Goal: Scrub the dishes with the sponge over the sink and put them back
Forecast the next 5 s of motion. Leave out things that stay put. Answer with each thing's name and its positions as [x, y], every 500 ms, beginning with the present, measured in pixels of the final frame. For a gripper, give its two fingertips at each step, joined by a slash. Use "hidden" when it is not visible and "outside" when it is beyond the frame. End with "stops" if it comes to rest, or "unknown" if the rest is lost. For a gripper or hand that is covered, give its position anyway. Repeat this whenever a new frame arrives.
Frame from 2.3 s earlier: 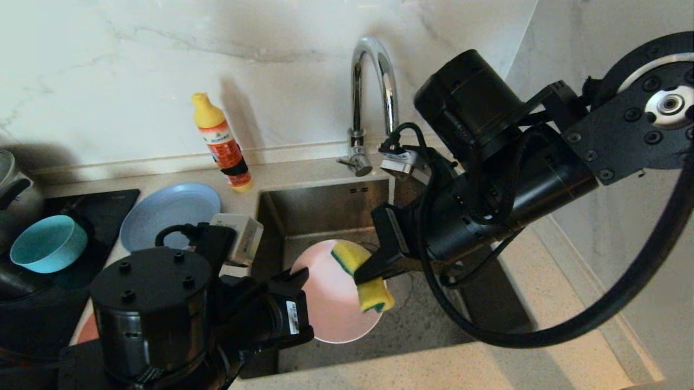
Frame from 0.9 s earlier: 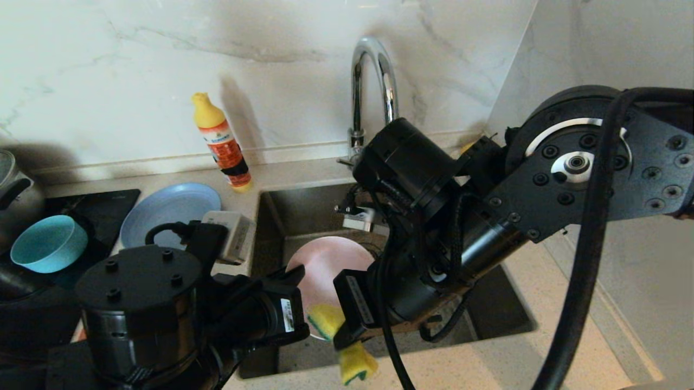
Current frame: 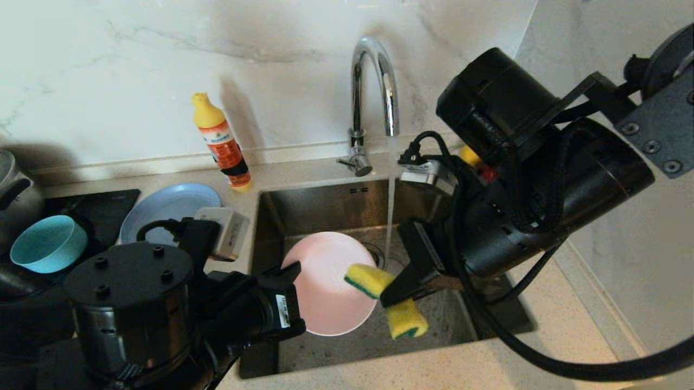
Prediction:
pink bowl: [331, 283] [324, 287] [340, 268] [356, 251] [372, 238] [378, 237] [380, 238] [357, 235] [319, 228] [282, 220] [271, 202]
yellow and green sponge: [387, 300] [437, 278] [490, 281] [535, 282] [567, 276] [570, 278] [571, 281] [563, 282] [548, 282] [533, 283] [522, 286]
robot's left gripper: [293, 265]/[294, 265] [289, 271]/[290, 272] [310, 255]/[311, 255] [328, 249]/[329, 249] [343, 240]/[343, 240] [350, 238]/[351, 237] [353, 242]/[354, 241] [344, 243]/[345, 243] [282, 229]/[283, 229] [243, 213]/[244, 213] [235, 193]/[236, 193]
robot's right gripper: [387, 299]/[388, 299] [431, 273]/[432, 274] [499, 279]/[500, 280] [533, 286]/[533, 286] [557, 276]/[557, 277] [562, 275]/[562, 275] [561, 281]/[561, 281] [556, 286]/[557, 286] [549, 283]/[549, 284] [525, 279]/[526, 280] [516, 284]/[517, 285]

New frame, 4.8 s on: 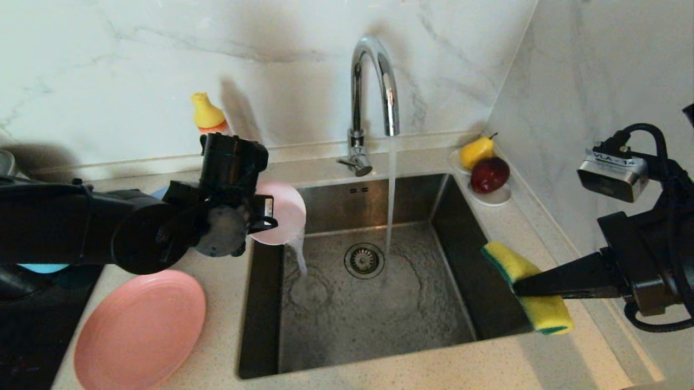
pink bowl: [274, 213] [265, 186] [258, 163] [248, 128] [242, 110] [247, 131] [206, 161] [91, 177] [21, 225] [2, 274] [1, 312]
yellow and green sponge: [527, 287] [516, 284] [514, 283] [512, 281] [511, 281] [513, 279] [515, 279] [515, 282] [510, 284] stops
robot's left gripper: [240, 203]/[240, 204] [232, 177]/[233, 177] [225, 153]/[226, 153] [212, 120]/[213, 120] [203, 103]/[204, 103] [206, 115]/[207, 115] [215, 159]/[216, 159] [69, 185]/[70, 185] outside outside outside
robot's right gripper: [521, 286]/[521, 287] [510, 284]/[511, 284] [509, 283]/[510, 284] [506, 281]/[507, 282] [506, 280]/[507, 281] [506, 280]/[507, 281] [512, 273]/[512, 273] [511, 280]/[512, 281] [504, 284]/[505, 284] stops

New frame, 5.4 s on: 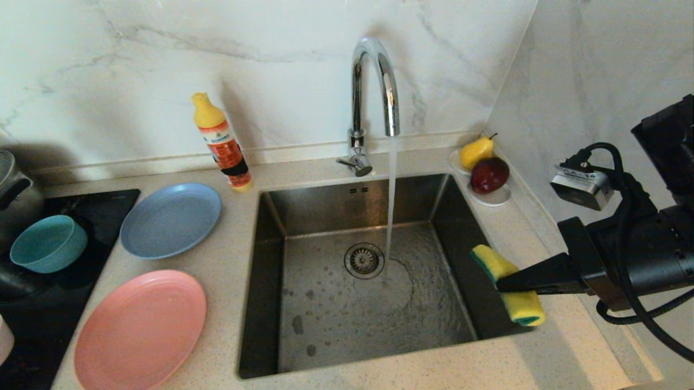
blue plate: [170, 220] [170, 220] [170, 220] [170, 220] [170, 220] [170, 220] [170, 220] [170, 220] [170, 220] [170, 220] [160, 232]
robot's left gripper: outside outside outside outside [40, 258]/[57, 245] [71, 269]/[107, 240] [89, 268]/[131, 236] [99, 271]/[141, 238] [106, 271]/[148, 238] [114, 266]/[136, 251] [113, 265]/[115, 264]

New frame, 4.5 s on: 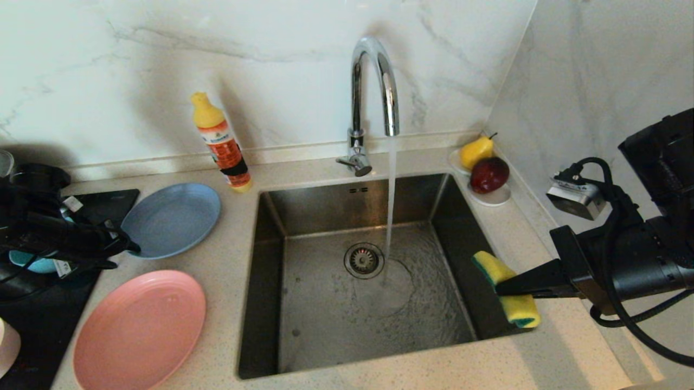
yellow and green sponge: [506, 289] [503, 288] [504, 288] [503, 287] [508, 289] [513, 291] [530, 291] [554, 296] [569, 302] [563, 307] [552, 322]
blue plate: [170, 220] [158, 232] [137, 232] [132, 213] [175, 209] [218, 204] [310, 219] [370, 236] [396, 255] [369, 263] [306, 248]
robot's left gripper: [114, 266]/[136, 252] [111, 266]/[113, 265] [90, 263]/[91, 262] [54, 223]/[55, 222] [34, 185]/[35, 184] [132, 206]/[133, 205] [251, 218]/[252, 218] [316, 233]/[317, 232] [346, 249]/[347, 249] [323, 259]/[324, 259] [250, 238]/[251, 238]
robot's right gripper: [503, 289]/[504, 290] [500, 287]/[501, 288] [501, 288]/[501, 288] [499, 288]/[499, 289] [503, 293]/[503, 293] [508, 291]/[509, 291] [524, 292]/[524, 292] [546, 294]/[547, 295] [561, 302]/[562, 302] [554, 305]/[554, 306] [545, 321]/[546, 322]

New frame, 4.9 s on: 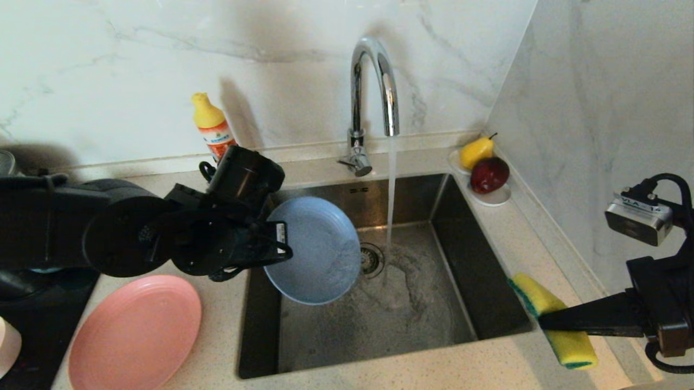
yellow and green sponge: [552, 321] [551, 328] [550, 336] [502, 361] [450, 384] [375, 386] [307, 389] [299, 381] [298, 367] [316, 338] [322, 321]
blue plate: [309, 249] [284, 237] [259, 225] [286, 249] [309, 268] [306, 255] [305, 244] [306, 248] [309, 253] [319, 260] [320, 271]
robot's left gripper: [261, 241]/[262, 241] [210, 223]/[210, 223] [207, 216]/[207, 216] [221, 229]/[221, 229] [241, 251]/[242, 251] [244, 240]/[244, 240] [245, 229]/[246, 229] [247, 236]/[248, 236] [249, 234]/[250, 234] [259, 236]/[260, 236] [264, 248]/[264, 248]
robot's right gripper: [545, 320]/[546, 320] [543, 329]/[544, 330] [544, 335]/[544, 335] [528, 377]/[529, 377] outside outside outside outside [305, 370]/[306, 370] [317, 333]/[318, 333] [320, 321]/[321, 322]

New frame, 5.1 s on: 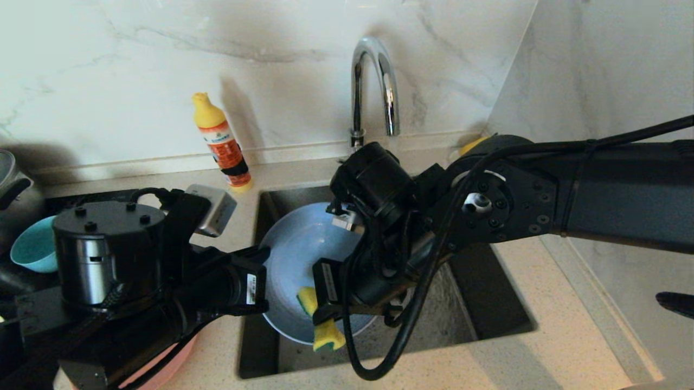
yellow and green sponge: [322, 317] [335, 296] [337, 297] [328, 319] [318, 329] [308, 322] [324, 299] [332, 300] [319, 333] [311, 344] [311, 309]
blue plate: [320, 274] [323, 276] [323, 275] [320, 273] [316, 278] [313, 292] [313, 300] [312, 300] [309, 296] [307, 297] [309, 305]
robot's left gripper: [263, 251]/[264, 251] [262, 250]/[263, 250] [260, 253]/[261, 254] [260, 248]/[261, 249] [259, 259]/[260, 259] [255, 269]/[256, 269] [253, 276]/[253, 276] [250, 269]/[251, 269] [249, 263]/[249, 263] [248, 268]/[249, 269] [247, 281]/[248, 281]
robot's right gripper: [320, 317]/[321, 317] [331, 297]/[332, 297] [348, 285]/[349, 285] [346, 306]/[347, 306] [304, 337]/[305, 337] [299, 327]/[301, 327] [321, 295]/[322, 295] [349, 292]/[350, 292] [331, 335]/[332, 335] [302, 350]/[304, 350] [303, 309]/[305, 309]

